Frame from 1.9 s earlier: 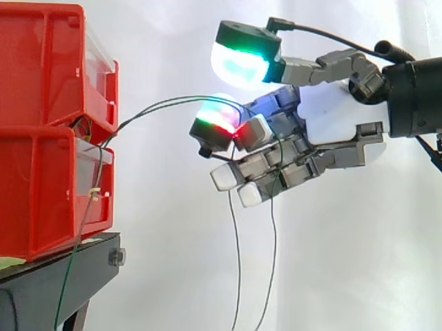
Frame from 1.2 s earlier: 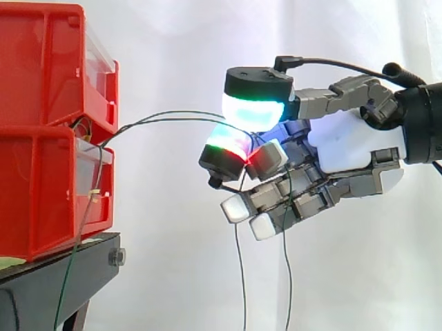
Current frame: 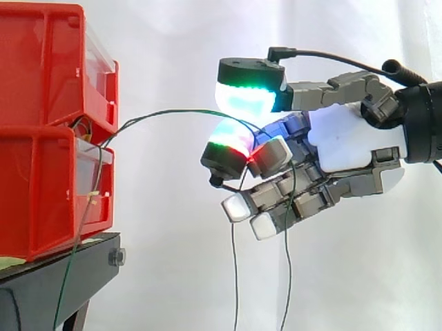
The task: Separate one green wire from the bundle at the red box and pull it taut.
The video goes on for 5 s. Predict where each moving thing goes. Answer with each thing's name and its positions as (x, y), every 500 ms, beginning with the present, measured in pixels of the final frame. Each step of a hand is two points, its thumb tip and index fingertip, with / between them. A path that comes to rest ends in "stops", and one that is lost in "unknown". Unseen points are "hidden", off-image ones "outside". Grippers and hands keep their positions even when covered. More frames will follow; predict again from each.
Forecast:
long green wire: (265, 133) (264, 131) (263, 129) (262, 126) (267, 115) (275, 109) (279, 121) (282, 134) (285, 147) (295, 151) (324, 133)
kinked green wire: (254, 138) (254, 135) (253, 133) (254, 129) (258, 120) (266, 116) (279, 130) (278, 138) (276, 145) (274, 145) (268, 126)
five-fingered robot hand: (239, 109)/(235, 130) (239, 108)/(234, 126) (240, 107)/(234, 123) (242, 105)/(235, 121) (247, 94)/(240, 111) (255, 88)/(249, 105) (265, 108)/(261, 124) (274, 120)/(267, 135) (282, 132)/(274, 147) (295, 136)/(285, 151) (319, 120)/(311, 135)

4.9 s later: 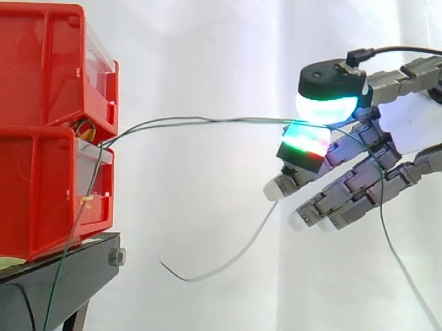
long green wire: (327, 128) (309, 157) (302, 145) (323, 137) (324, 115) (303, 132) (294, 137) (292, 141) (292, 143) (290, 144) (287, 149)
kinked green wire: (271, 120) (257, 148) (256, 135) (286, 126) (313, 110) (307, 137) (298, 145) (274, 154) (217, 164) (179, 172) (167, 176)
five-fingered robot hand: (320, 113)/(311, 130) (315, 148)/(311, 159) (306, 137)/(300, 147) (323, 127)/(316, 140) (316, 103)/(310, 122) (296, 118)/(290, 138) (286, 125)/(281, 144) (287, 129)/(282, 148) (286, 130)/(281, 149) (286, 132)/(280, 150) (290, 139)/(283, 158)

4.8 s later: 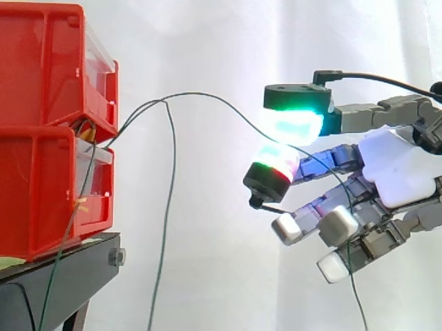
long green wire: (286, 144) (287, 158) (288, 167) (286, 160) (279, 147) stops
kinked green wire: (174, 175) (156, 177) (143, 180) (156, 182) (157, 183) (155, 184) (155, 184) stops
five-fingered robot hand: (287, 134)/(280, 152) (293, 148)/(287, 167) (298, 158)/(292, 176) (295, 151)/(289, 168) (289, 140)/(282, 157) stops

